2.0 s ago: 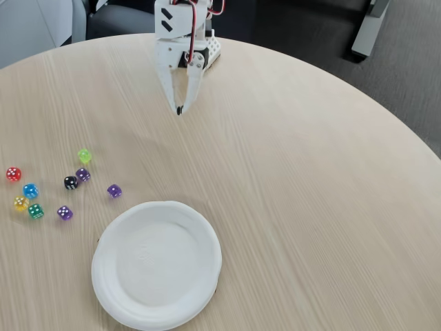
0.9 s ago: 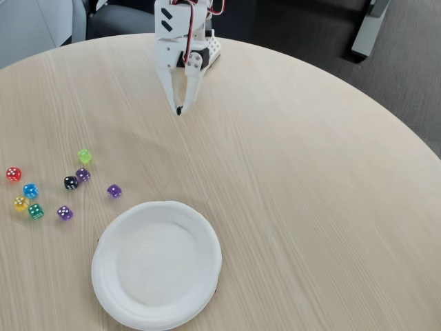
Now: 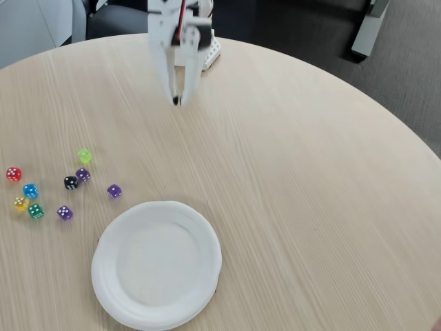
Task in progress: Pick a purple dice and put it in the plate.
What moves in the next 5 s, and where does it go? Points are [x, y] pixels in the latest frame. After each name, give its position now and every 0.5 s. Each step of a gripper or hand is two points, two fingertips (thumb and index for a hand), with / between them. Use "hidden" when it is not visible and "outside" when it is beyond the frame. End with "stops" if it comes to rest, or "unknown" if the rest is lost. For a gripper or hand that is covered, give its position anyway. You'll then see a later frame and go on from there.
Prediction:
purple die: [83, 174] [83, 174] [83, 174] [83, 174] [83, 174] [83, 174] [83, 174] [83, 174] [83, 174] [80, 174] [72, 172]
human hand: outside [437, 324]/[418, 308] [436, 287]/[416, 273] [432, 295]/[396, 268] [431, 303]/[392, 273] [430, 310]/[387, 278] [422, 315]/[379, 285] [432, 319]/[390, 288] [435, 304]/[403, 282] [437, 293]/[412, 276] [440, 283]/[421, 267]
gripper: [176, 110]/[179, 111] [168, 150]/[172, 152] [93, 164]/[97, 169] [97, 174]/[100, 187] [82, 165]/[80, 185] [76, 162]/[74, 182] [92, 171]/[93, 191] [98, 165]/[99, 186] [104, 160]/[104, 181] [93, 153]/[91, 174] [82, 145]/[79, 166]

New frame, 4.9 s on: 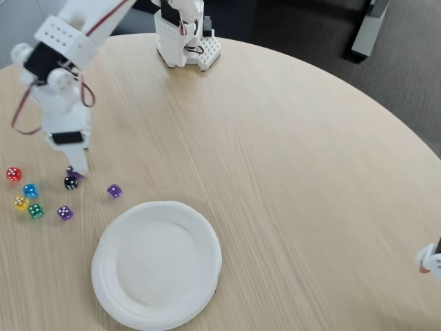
purple die: [74, 172] [66, 172] [63, 173] [63, 173] [63, 173] [63, 173] [63, 173] [62, 173] [61, 171] [58, 162] [56, 157]
lime green die: hidden [74, 146] [73, 147] [72, 147] [72, 147] [72, 147] [72, 147] [76, 142] [84, 132] stops
black die: [71, 183] [71, 183] [71, 183] [71, 183] [71, 183] [71, 183] [71, 183] [76, 179] [87, 172] stops
human hand: [440, 284]/[424, 270] [439, 277]/[412, 257] [437, 261]/[417, 243] [437, 263]/[408, 228] [439, 271]/[408, 239] [438, 279]/[405, 247] [436, 287]/[399, 253] [436, 292]/[398, 257] [439, 287]/[406, 256] [440, 269]/[419, 251] [439, 274]/[423, 259]
gripper: [85, 148]/[82, 169] [79, 143]/[75, 165] [65, 139]/[59, 161] [68, 149]/[67, 172] [54, 159]/[52, 180] [54, 158]/[51, 179] [61, 160]/[57, 181] [69, 162]/[66, 184] [71, 162]/[68, 183] [59, 152]/[54, 173] [59, 153]/[56, 163]

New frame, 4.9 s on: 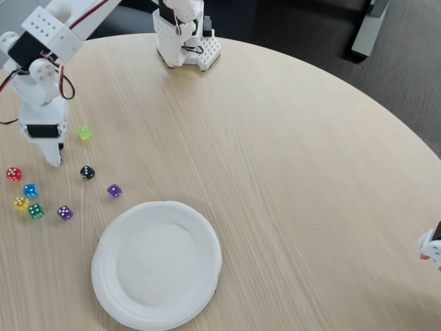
purple die: [56, 157] hidden hidden hidden [153, 170] [145, 185] [131, 211] [146, 221] [155, 228] stops
human hand: [440, 270]/[424, 257] [436, 288]/[420, 268] [433, 306]/[415, 279] [425, 322]/[406, 291] [397, 326]/[373, 304] [382, 315]/[355, 296] [376, 293]/[346, 274] [384, 312]/[359, 301] outside outside outside
gripper: [59, 153]/[56, 166] [59, 152]/[58, 157] [43, 146]/[41, 150] [106, 162]/[107, 166] [149, 165]/[150, 169] [140, 196]/[142, 199] [129, 215]/[133, 217] [128, 217]/[139, 223] [160, 154]/[160, 154] [209, 92]/[209, 92] [201, 119]/[201, 119]

